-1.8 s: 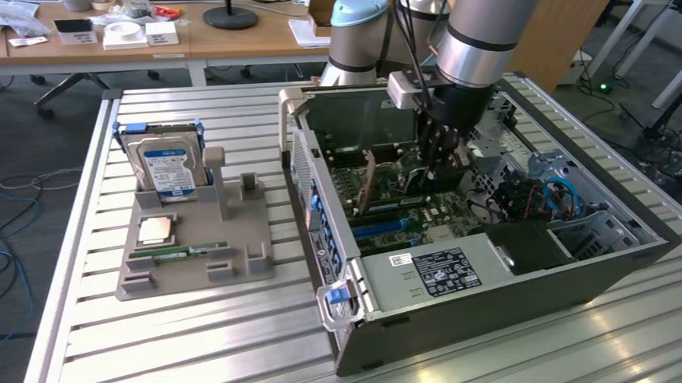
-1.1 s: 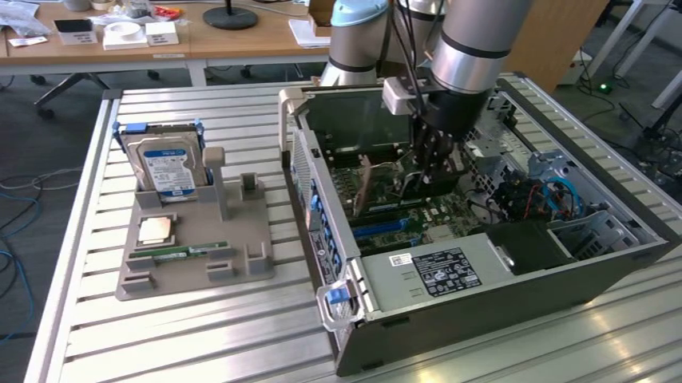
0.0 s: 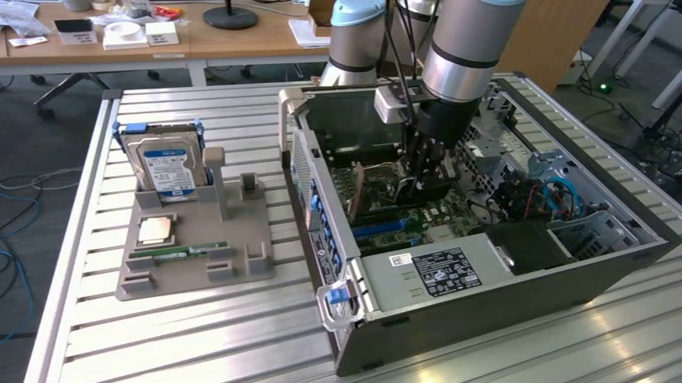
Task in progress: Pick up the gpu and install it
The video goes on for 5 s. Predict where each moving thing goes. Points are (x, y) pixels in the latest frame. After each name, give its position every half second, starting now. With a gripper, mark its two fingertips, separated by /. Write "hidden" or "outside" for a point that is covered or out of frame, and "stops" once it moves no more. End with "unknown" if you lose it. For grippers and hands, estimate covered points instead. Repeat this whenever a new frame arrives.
graphics card: (404, 188) (403, 190) (402, 191) (401, 193) (399, 194) (397, 196) (395, 198) (394, 199) (392, 201) stops
gripper: (410, 184)/(414, 192) (410, 184)/(414, 192) (410, 187)/(414, 195) (409, 188)/(413, 196) (407, 189)/(411, 197) (404, 191)/(408, 199) (403, 191)/(407, 200) (401, 192)/(405, 200) stops

